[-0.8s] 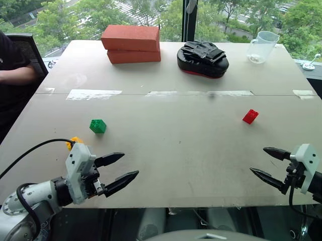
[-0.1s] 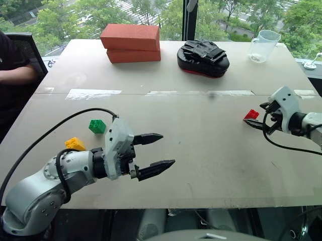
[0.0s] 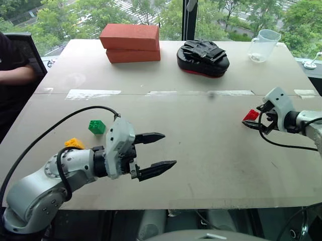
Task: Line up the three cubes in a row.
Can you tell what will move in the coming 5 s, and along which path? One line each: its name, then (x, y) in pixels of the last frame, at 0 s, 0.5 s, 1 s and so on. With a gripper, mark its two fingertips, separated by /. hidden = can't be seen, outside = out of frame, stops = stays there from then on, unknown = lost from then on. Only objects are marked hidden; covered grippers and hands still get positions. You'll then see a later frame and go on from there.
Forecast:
red toy cube: (251, 116) (233, 118) (213, 122) (198, 125) (195, 127) (196, 128) stops
green toy cube: (98, 127) (95, 128) (93, 128) (94, 128) (93, 128) (95, 127) (97, 127) (101, 124) (126, 123) (157, 130) (162, 130)
left gripper: (166, 136)/(177, 161) (160, 139)/(171, 165) (154, 143)/(165, 169) (148, 144)/(159, 170) (146, 144)/(157, 169) (127, 137)/(144, 152) (100, 126)/(122, 130) (92, 120)/(112, 120) (123, 121)/(134, 126) (157, 125)/(161, 137) (162, 125)/(166, 137)
right gripper: (257, 108)/(242, 122) (235, 111)/(226, 125) (212, 115)/(209, 129) (196, 119)/(194, 132) (192, 119)/(192, 137) (195, 114)/(194, 136) (200, 112)/(196, 140) (204, 115)/(199, 147) (216, 120)/(208, 149) (232, 130)/(221, 156) (234, 132)/(223, 159)

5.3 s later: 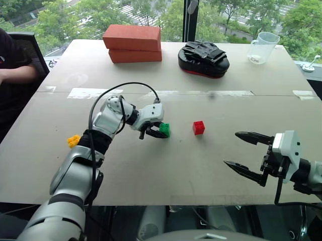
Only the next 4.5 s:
yellow toy cube: (76, 142) (73, 144) (72, 148) (83, 145) (84, 144) (84, 144) (88, 140) (110, 135) (132, 130) (140, 128)
left gripper: (166, 125)/(168, 137) (170, 123)/(170, 142) (106, 129)/(119, 141) (69, 134)/(93, 128) (68, 141)/(87, 132) (75, 141)/(94, 134) (81, 140)/(92, 133) (107, 132)/(114, 132) (134, 124)/(137, 132) (144, 121)/(145, 132)
right gripper: (235, 134)/(223, 161) (237, 131)/(224, 157) (223, 127)/(215, 156) (214, 128)/(211, 159) (215, 129)/(212, 160) (216, 128)/(213, 160) (215, 129)/(213, 161) (219, 132)/(214, 164) (223, 136)/(215, 168) (224, 137)/(215, 169)

